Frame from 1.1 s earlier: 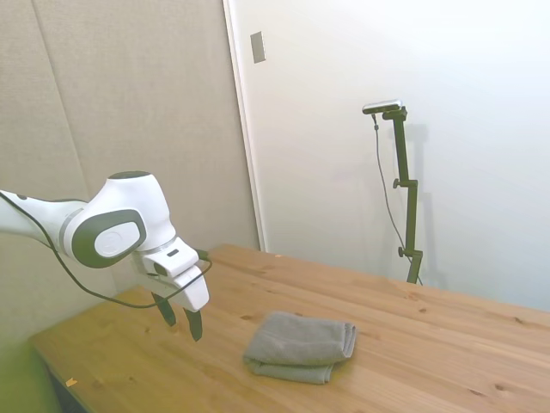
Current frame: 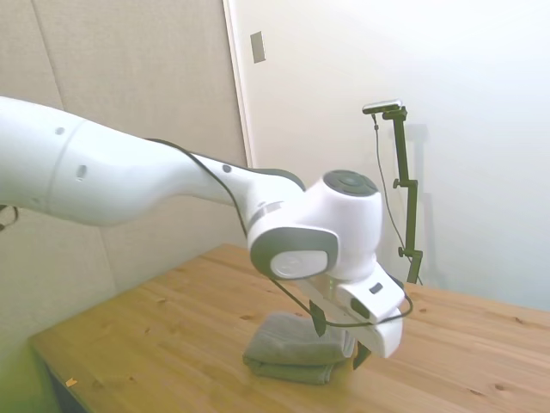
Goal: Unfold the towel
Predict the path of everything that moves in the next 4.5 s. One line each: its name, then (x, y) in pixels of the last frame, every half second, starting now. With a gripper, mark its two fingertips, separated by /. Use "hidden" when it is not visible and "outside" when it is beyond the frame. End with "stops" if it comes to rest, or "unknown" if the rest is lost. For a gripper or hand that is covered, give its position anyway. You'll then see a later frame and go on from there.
gray towel: (299, 347) (299, 347) (298, 347) (298, 347) (297, 347) (292, 335) (285, 329) (277, 322) (270, 316) (266, 311)
gripper: (356, 365)/(324, 335) (357, 365)/(326, 336) (353, 368)/(322, 339) (344, 359)/(329, 345) (337, 348)/(334, 345) (292, 276)/(292, 276) (265, 271)/(265, 271) (245, 257)/(245, 257) (240, 251)/(240, 251) (239, 255)/(239, 255)

